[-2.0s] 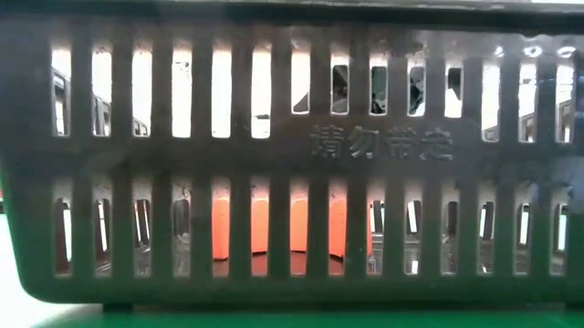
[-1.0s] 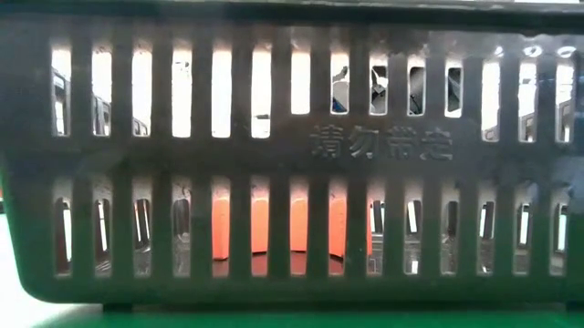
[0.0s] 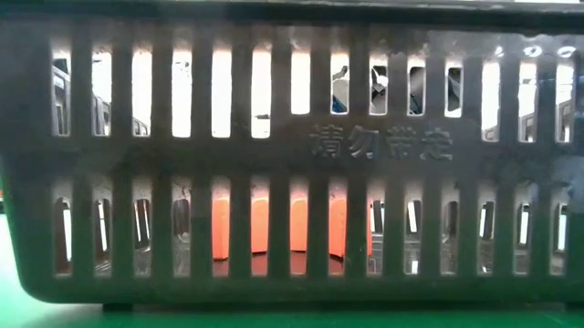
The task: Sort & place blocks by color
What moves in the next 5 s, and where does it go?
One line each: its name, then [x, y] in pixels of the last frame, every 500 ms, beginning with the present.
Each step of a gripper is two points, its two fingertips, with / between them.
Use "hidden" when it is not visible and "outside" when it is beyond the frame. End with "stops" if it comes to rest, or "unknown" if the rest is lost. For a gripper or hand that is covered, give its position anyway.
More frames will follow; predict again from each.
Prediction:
left gripper: [36, 118]/[59, 118] [49, 134]/[77, 134] [62, 147]/[94, 147] [77, 150]/[109, 150] [96, 150]/[128, 150] [119, 148]/[151, 148] [132, 144]/[164, 142] [142, 137]/[173, 133] [163, 110]/[193, 110] [160, 77]/[201, 77] outside
right gripper: [324, 123]/[356, 132] [324, 123]/[356, 132] [324, 123]/[356, 132] [326, 123]/[358, 132] [325, 123]/[357, 132] [308, 112]/[338, 123] [297, 105]/[327, 117] [305, 106]/[334, 118] [334, 110]/[367, 124] [342, 111]/[376, 126] [354, 112]/[388, 127]

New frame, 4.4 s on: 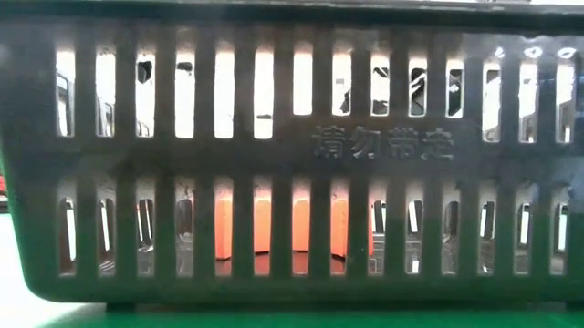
right gripper: [339, 111]/[374, 126] [351, 112]/[386, 126] [363, 113]/[397, 127] [372, 114]/[405, 128] [368, 114]/[402, 128] [356, 112]/[389, 126] [342, 109]/[374, 123] [336, 109]/[368, 123] [330, 108]/[362, 123] [361, 113]/[393, 127] [391, 125]/[423, 135]

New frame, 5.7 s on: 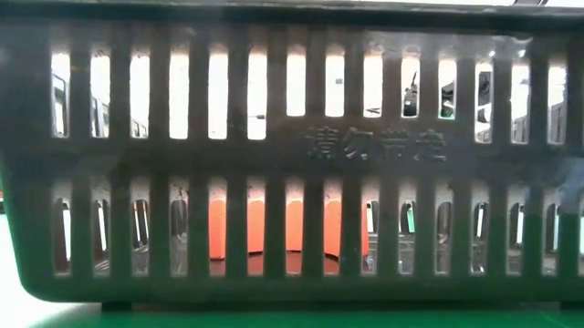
green block: hidden hidden hidden hidden [308, 71] [294, 73] [276, 76] [272, 77] hidden hidden hidden
left gripper: outside outside [221, 85]/[239, 71] [262, 90]/[272, 80] [271, 87]/[282, 76] [273, 87]/[289, 72] [274, 89]/[297, 68] [265, 88]/[278, 72] [237, 77]/[266, 69] outside outside
right gripper: [406, 137]/[438, 141] [400, 117]/[432, 127] [370, 93]/[389, 111] [323, 72]/[337, 87] [310, 63]/[315, 83] [295, 65]/[300, 86] [278, 68]/[285, 89] [304, 81]/[320, 97] [374, 83]/[388, 105] [465, 87]/[479, 105] outside

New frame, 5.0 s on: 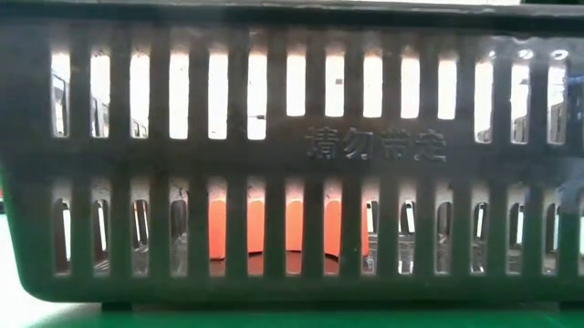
yellow block: hidden hidden hidden hidden hidden hidden hidden hidden [409, 100] [365, 90] [321, 87]
left gripper: outside outside outside outside outside outside outside outside [119, 82]/[128, 68] [187, 81]/[198, 69] [247, 86]/[257, 71]
right gripper: outside outside outside outside outside outside outside outside [422, 91]/[409, 112] [377, 83]/[367, 101] [333, 79]/[328, 98]

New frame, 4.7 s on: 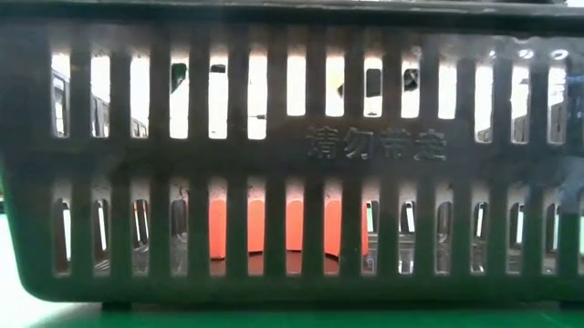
yellow block: [336, 84] [311, 90] [292, 91] [281, 88] [273, 89] [186, 91] hidden hidden hidden hidden hidden
left gripper: [233, 80]/[245, 69] [257, 90]/[265, 73] [271, 96]/[276, 77] [271, 96]/[276, 82] [266, 109]/[272, 87] [182, 105]/[193, 89] [128, 137]/[155, 132] [132, 150]/[164, 146] [141, 148]/[172, 143] [167, 132]/[192, 126] [201, 111]/[217, 97]
right gripper: [347, 77]/[339, 94] [324, 80]/[321, 101] [310, 82]/[310, 105] [312, 77]/[315, 108] [383, 82]/[375, 112] [461, 91]/[465, 118] [502, 114]/[520, 132] [543, 114]/[566, 132] outside outside outside

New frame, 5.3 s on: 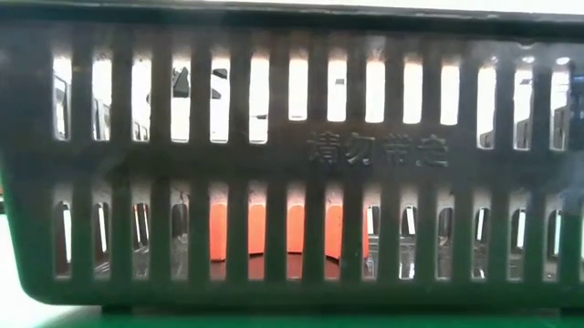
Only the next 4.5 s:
left gripper: [222, 97]/[233, 79] [223, 97]/[233, 79] [223, 96]/[233, 77] [223, 96]/[233, 77] [205, 89]/[222, 84] [207, 72]/[230, 64] [215, 77]/[239, 67] [224, 91]/[242, 77] outside outside
right gripper: outside outside outside [554, 77]/[575, 91] [543, 82]/[570, 96] [534, 87]/[557, 102] outside outside outside outside

